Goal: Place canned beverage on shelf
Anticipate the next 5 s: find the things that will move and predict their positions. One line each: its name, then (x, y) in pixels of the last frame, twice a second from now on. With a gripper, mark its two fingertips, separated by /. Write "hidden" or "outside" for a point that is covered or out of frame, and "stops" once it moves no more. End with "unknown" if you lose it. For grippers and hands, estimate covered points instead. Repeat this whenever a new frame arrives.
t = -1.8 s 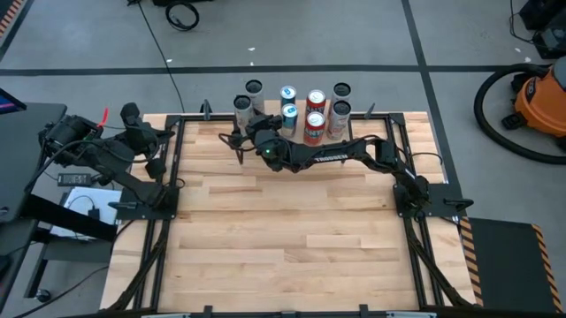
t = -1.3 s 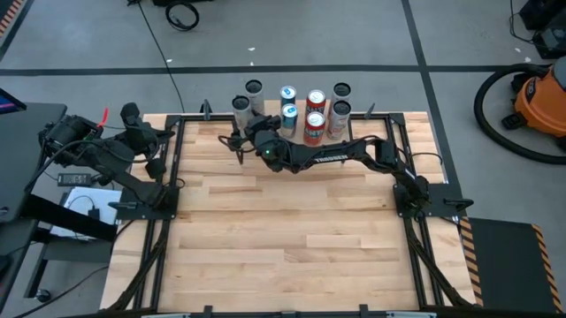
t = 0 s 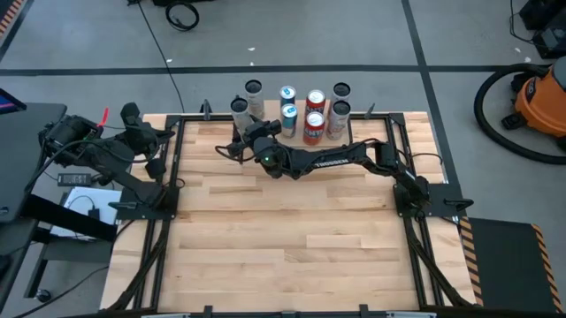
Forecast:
robot's right gripper: (233, 124)/(251, 116) (235, 134)/(252, 124) (230, 131)/(245, 121) (225, 126)/(226, 126) (230, 122)/(230, 122) (234, 118)/(235, 118) (241, 118)/(241, 118) (241, 118)/(241, 118) (235, 97)/(235, 97) (242, 95)/(242, 95) (234, 112)/(234, 111)

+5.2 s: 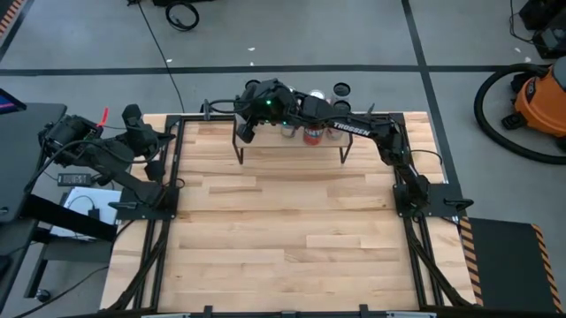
robot's right gripper: (235, 111)/(235, 110) (238, 109)/(238, 109) (230, 107)/(230, 106) (230, 105)/(231, 104) (233, 109)/(236, 102) (237, 116)/(238, 108) (238, 113)/(240, 106) (239, 114)/(241, 108) (241, 112)/(241, 111) (244, 110)/(244, 110) (247, 114)/(247, 114)

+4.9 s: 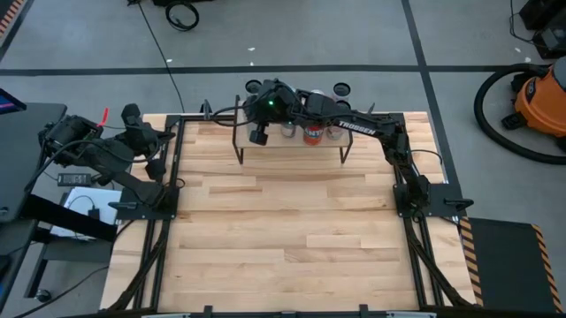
robot's right gripper: (246, 113)/(246, 112) (249, 117)/(249, 116) (250, 111)/(251, 109) (249, 114)/(251, 110) (254, 109)/(256, 103) (262, 99)/(265, 95) (264, 97)/(264, 97) (262, 98)/(263, 98) (264, 101)/(264, 100) (260, 108)/(260, 108) (260, 113)/(260, 113)

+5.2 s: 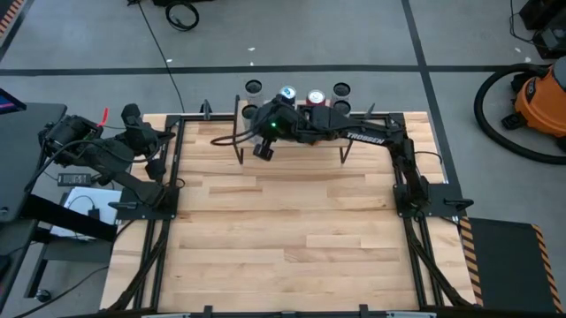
robot's right gripper: (257, 124)/(257, 123) (249, 120)/(249, 120) (250, 122)/(252, 117) (255, 139)/(260, 129) (246, 140)/(250, 129) (247, 142)/(251, 130) (246, 144)/(250, 131) (241, 142)/(248, 130) (237, 136)/(246, 125) (236, 144)/(251, 130) (236, 149)/(257, 138)

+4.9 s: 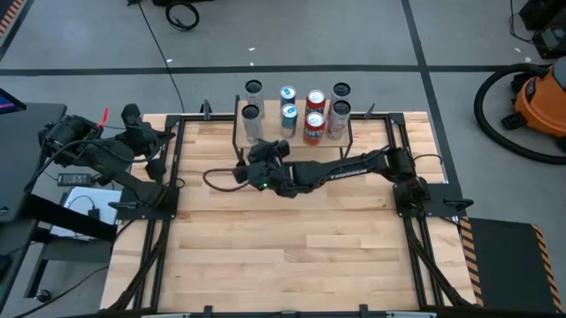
silver can with black lid: (252, 124) (252, 124) (252, 124) (252, 124) (252, 124) (252, 124) (252, 124) (252, 124) (250, 126) (248, 130) (244, 137)
robot's right gripper: (238, 151)/(259, 139) (238, 147)/(257, 136) (237, 142)/(255, 130) (239, 143)/(261, 131) (240, 138)/(262, 127) (241, 132)/(263, 122) (240, 126)/(261, 115) (239, 125)/(259, 114) (237, 127)/(256, 117) (239, 129)/(252, 122) (236, 136)/(248, 126)

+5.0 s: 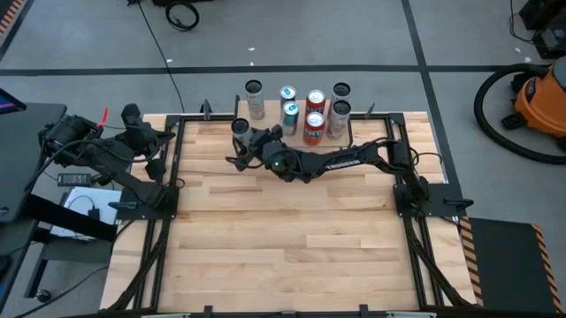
silver can with black lid: (244, 137) (238, 146) (232, 155) (228, 164) (227, 166) (227, 165) (238, 152) (250, 138) (251, 133) (251, 129) (251, 126)
robot's right gripper: (236, 136)/(248, 126) (235, 136)/(248, 126) (224, 154)/(233, 141) (220, 174)/(223, 159) (225, 172)/(223, 157) (220, 172)/(223, 156) (232, 144)/(244, 134) (245, 132)/(260, 126) (242, 130)/(256, 122) (242, 126)/(257, 118) (242, 125)/(258, 117)

